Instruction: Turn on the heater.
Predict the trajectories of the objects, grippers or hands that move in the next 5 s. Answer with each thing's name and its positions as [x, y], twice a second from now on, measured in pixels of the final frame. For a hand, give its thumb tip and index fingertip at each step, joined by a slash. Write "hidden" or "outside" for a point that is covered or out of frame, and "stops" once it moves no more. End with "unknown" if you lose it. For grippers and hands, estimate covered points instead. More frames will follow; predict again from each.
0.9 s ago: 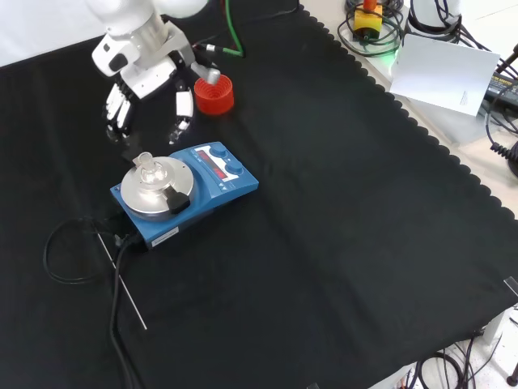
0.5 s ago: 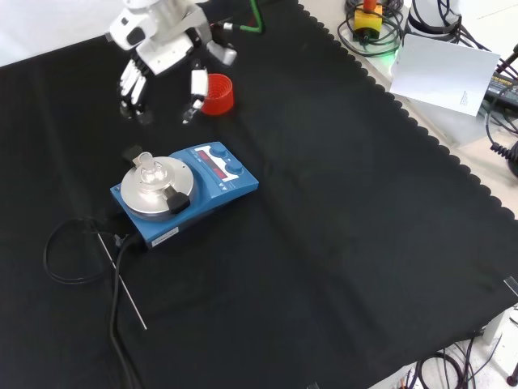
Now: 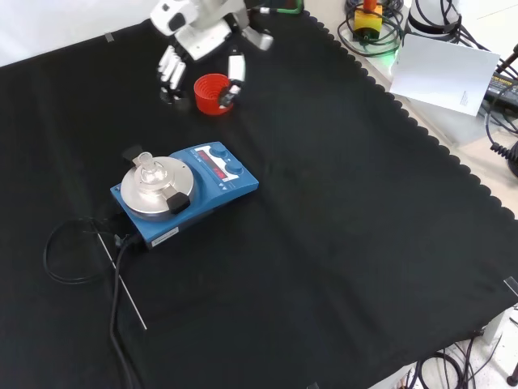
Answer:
white and black robot hand: [222, 106]/[183, 107] [260, 103]/[225, 102] [272, 108]/[234, 110] [271, 117]/[236, 125] [272, 127]/[235, 142] [272, 133]/[233, 154] [271, 136]/[230, 158] [270, 138]/[228, 161] stops

